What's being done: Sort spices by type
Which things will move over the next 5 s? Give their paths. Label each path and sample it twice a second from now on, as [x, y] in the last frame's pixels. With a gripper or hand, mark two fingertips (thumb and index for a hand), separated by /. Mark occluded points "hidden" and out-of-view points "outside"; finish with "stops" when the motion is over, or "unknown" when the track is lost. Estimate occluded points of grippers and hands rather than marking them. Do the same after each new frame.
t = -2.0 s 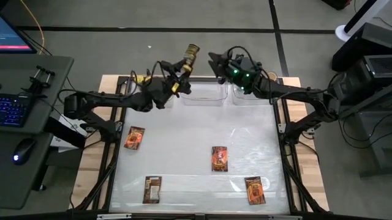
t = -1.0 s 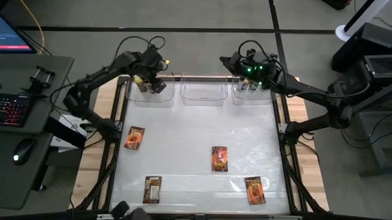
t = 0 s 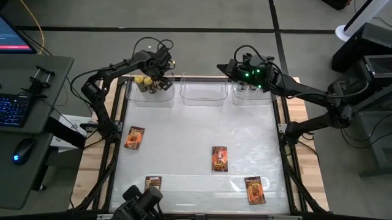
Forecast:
orange seasoning packet: [134, 137] [134, 137] [134, 137] [134, 137] [134, 137] [134, 138] [140, 135] [163, 119] [186, 103] [203, 92] [202, 98]
robot's left gripper: [157, 79]/[163, 84] [157, 75]/[165, 82] [161, 76]/[168, 81] [137, 123]/[147, 128] [132, 133]/[143, 135] [131, 137]/[142, 139] [140, 139]/[143, 139] [180, 116]/[180, 116] [200, 80]/[200, 80] [198, 93]/[199, 94] [197, 87]/[198, 94]
robot's right gripper: [217, 66]/[221, 70] [217, 66]/[221, 70] [217, 67]/[221, 70] [215, 70]/[220, 73] [215, 71]/[220, 73] [215, 73]/[220, 74] [215, 74]/[220, 76] [214, 74]/[218, 75] [226, 61]/[226, 61] [225, 63]/[225, 63] [224, 65]/[225, 65]

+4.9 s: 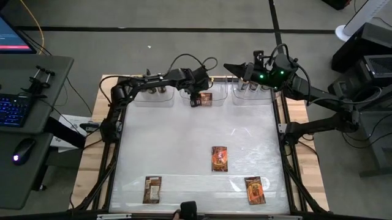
brown seasoning packet with white label: [152, 189] [152, 189] [152, 189] [152, 189] [152, 190] [156, 185] [171, 147] [190, 92] [205, 81] [206, 94] [208, 95]
hand on the left: [182, 219]/[178, 212] outside outside outside outside outside outside [176, 219]/[171, 211] [186, 217]/[185, 209] [188, 219]/[188, 212] [179, 219]/[177, 212]
robot's left gripper: [197, 90]/[198, 96] [185, 107]/[188, 114] [146, 164]/[154, 168] [138, 186]/[148, 187] [143, 187]/[152, 188] [150, 184]/[153, 184] [167, 140]/[167, 140] [187, 78]/[187, 78] [204, 82]/[204, 82] [205, 92]/[204, 93] [205, 90]/[204, 95]
robot's right gripper: [224, 65]/[225, 65] [224, 68]/[225, 68] [223, 81]/[227, 80] [224, 79]/[228, 76] [222, 88]/[226, 87] [223, 85]/[227, 85] [223, 82]/[227, 82] [223, 78]/[227, 78] [224, 74]/[228, 74] stops

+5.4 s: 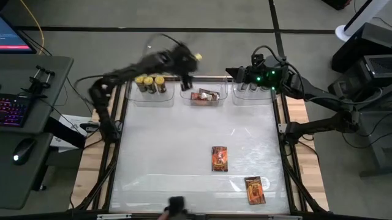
orange seasoning packet: [219, 159] [219, 159] [219, 159] [219, 159] [220, 159] [224, 156] [226, 138] [219, 114] [214, 102] [210, 92] [210, 90]
robot's left gripper: [194, 73]/[195, 79] [178, 78]/[179, 83] [175, 78]/[176, 83] [175, 79]/[176, 84] [174, 81]/[176, 87] [174, 81]/[176, 87] [174, 79]/[176, 84] [174, 69]/[176, 75] [164, 60]/[166, 64] [158, 58]/[160, 63] [159, 58]/[161, 63]
robot's right gripper: [226, 69]/[231, 69] [222, 131]/[227, 127] [227, 152]/[229, 151] [216, 160]/[228, 155] [210, 159]/[224, 158] [217, 154]/[232, 154] [226, 145]/[227, 145] [208, 90]/[208, 90] [203, 86]/[204, 85] [206, 94]/[207, 89] [207, 96]/[210, 86]

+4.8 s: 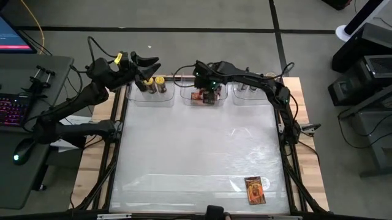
orange seasoning packet: [255, 190] [255, 190] [255, 190] [255, 191] [248, 175] [239, 156] [228, 128] [213, 80] [209, 89] stops
robot's left gripper: [159, 58]/[160, 63] [160, 59]/[162, 64] [165, 59]/[167, 63] [167, 60]/[169, 64] [167, 60]/[169, 64] [167, 60]/[169, 64] [169, 64]/[170, 68] [166, 60]/[166, 64] [162, 59]/[161, 63] [161, 62]/[159, 67] [156, 88]/[155, 92]
robot's right gripper: [206, 97]/[208, 87] [225, 121]/[228, 111] [249, 183]/[261, 181] [248, 190]/[260, 188] [250, 191]/[262, 189] [253, 186]/[254, 186] [224, 121]/[225, 121] [209, 78]/[210, 77] [210, 88]/[211, 86] [207, 93]/[209, 83] [207, 92]/[210, 83]

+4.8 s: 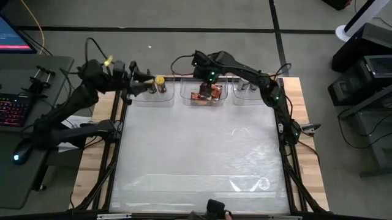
robot's left gripper: [155, 77]/[154, 83] [165, 87]/[165, 88] [168, 108]/[168, 108] [159, 107]/[159, 107] [158, 112]/[158, 112] [158, 109]/[158, 109] [159, 113]/[159, 113] stops
robot's right gripper: [204, 92]/[207, 82] [218, 91]/[221, 87] [237, 111]/[237, 110] [244, 125]/[244, 125] [251, 135]/[251, 135] [251, 136]/[251, 136] [249, 133]/[249, 133] [242, 132]/[242, 132] [241, 131]/[241, 131] [240, 135]/[240, 135] [241, 135]/[241, 135]

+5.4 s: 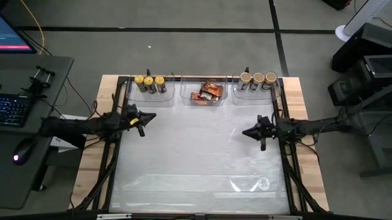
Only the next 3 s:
robot's right gripper: [242, 133]/[242, 133] [248, 128]/[248, 128] stops

